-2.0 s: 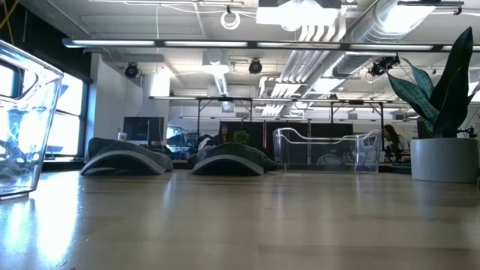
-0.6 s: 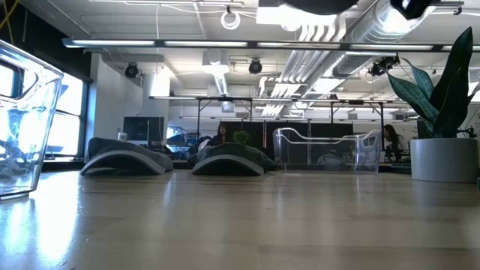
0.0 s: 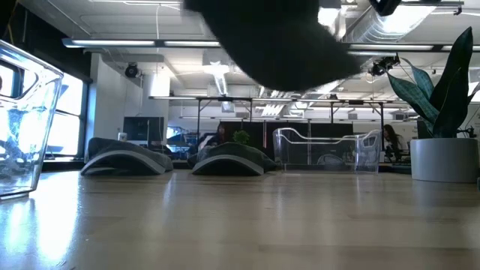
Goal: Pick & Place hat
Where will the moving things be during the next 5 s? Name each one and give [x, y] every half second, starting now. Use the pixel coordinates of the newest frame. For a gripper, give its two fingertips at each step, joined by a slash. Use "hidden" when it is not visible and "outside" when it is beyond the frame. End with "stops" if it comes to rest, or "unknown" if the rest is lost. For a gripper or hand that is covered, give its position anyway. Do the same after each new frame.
grey baseball cap: [275, 35] [311, 83] [347, 131] [358, 156] [355, 160] [355, 160] [369, 157] [364, 139] [383, 97] [401, 126] [401, 137]
robot's left gripper: outside [289, 17]/[289, 2] [307, 59]/[305, 39] [269, 78]/[267, 43] [184, 120]/[175, 81] [225, 97]/[226, 62] [272, 75]/[270, 40] [319, 78]/[310, 37] [301, 6]/outside [295, 63]/[274, 10] [287, 98]/[278, 80]
robot's right gripper: outside outside outside/[413, 10] [413, 31]/[394, 73] [380, 85]/[354, 115] [348, 75]/[319, 121] [397, 41]/[373, 81] [381, 27]/[376, 34] [396, 42]/[394, 45] [408, 35]/[406, 38] [438, 21]/[407, 51]

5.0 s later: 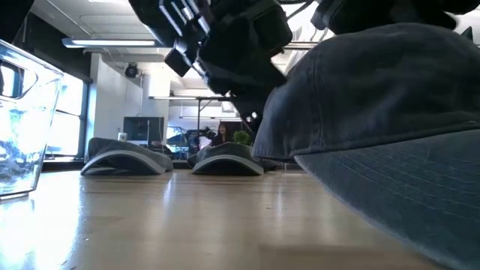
grey baseball cap: [401, 137] [403, 147] [394, 155] [392, 161] [381, 157] [378, 154] [375, 151] [369, 161] [337, 41] [328, 68] [318, 94]
robot's left gripper: [287, 98]/[278, 80] [279, 95]/[279, 94] [262, 101]/[262, 101] [258, 99]/[258, 99] [256, 91]/[256, 91] [264, 107]/[264, 107] [262, 120]/[262, 120] [250, 100]/[244, 82] [241, 65]/[240, 41] [234, 42]/[240, 30] [238, 39]/[243, 27]
robot's right gripper: [438, 21]/[407, 51] outside/[450, 67] outside/[478, 122] outside [477, 94]/[429, 136] [394, 77]/[351, 132] [408, 54]/[374, 102] [349, 69]/[348, 72] outside outside [315, 59]/[315, 59]

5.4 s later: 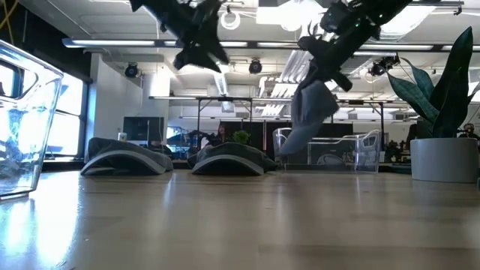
grey baseball cap: [310, 115] [310, 121] [309, 120] [294, 120] [282, 120] [284, 121] [280, 122] [281, 122] stops
robot's left gripper: [221, 71]/[228, 63] [211, 95]/[218, 89] [212, 94]/[219, 88] [213, 93]/[220, 87] [225, 76]/[232, 67] [228, 73]/[234, 63] [232, 56]/[238, 45] [226, 58]/[232, 48] [226, 57]/[232, 48] [227, 57]/[233, 47] [225, 62]/[232, 53]
robot's right gripper: [299, 89]/[300, 89] [297, 94]/[298, 94] [293, 96]/[293, 96] [257, 98]/[258, 100] [251, 92]/[258, 101] [252, 83]/[259, 96] [241, 84]/[248, 98] [252, 77]/[260, 93] [254, 67]/[262, 84] [248, 86]/[257, 100] [256, 83]/[265, 98]

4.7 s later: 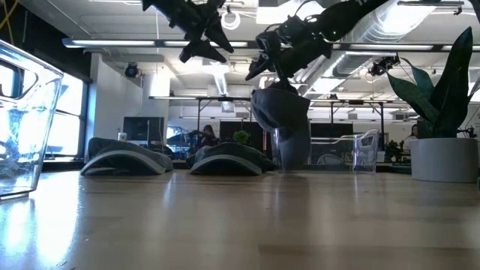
grey baseball cap: [229, 159] [229, 159] [229, 159] [229, 159] [229, 159] [229, 159] [229, 159] [231, 160] [237, 160] [242, 161] [258, 162]
robot's left gripper: [225, 61]/[232, 53] [225, 62]/[231, 53] [215, 70]/[222, 62] [213, 71]/[220, 63] [212, 122]/[220, 117] [209, 142]/[223, 137] [207, 145]/[221, 142] [207, 161]/[214, 159] [224, 142]/[224, 142] [224, 141]/[228, 140] [256, 135]/[256, 134]
robot's right gripper: [247, 79]/[255, 96] [263, 72]/[272, 87] [279, 26]/[284, 43] [327, 24]/[329, 45] [330, 22]/[334, 41] [331, 19]/[336, 37] [329, 21]/[334, 38] [327, 20]/[332, 37] outside/[337, 18] outside/[346, 1] outside

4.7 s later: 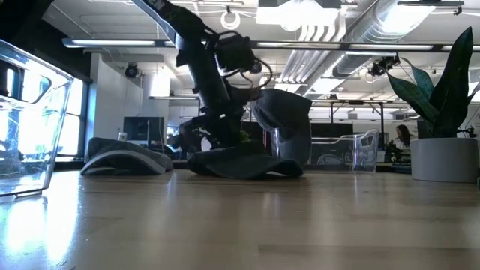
grey baseball cap: [244, 161] [267, 163] [267, 163] [281, 151] [330, 99] [416, 4] hidden hidden hidden hidden hidden
robot's left gripper: [233, 150]/[238, 148] [249, 129]/[249, 129] [184, 140]/[200, 139] [225, 156]/[236, 153] [279, 56]/[279, 55] outside outside outside outside outside outside

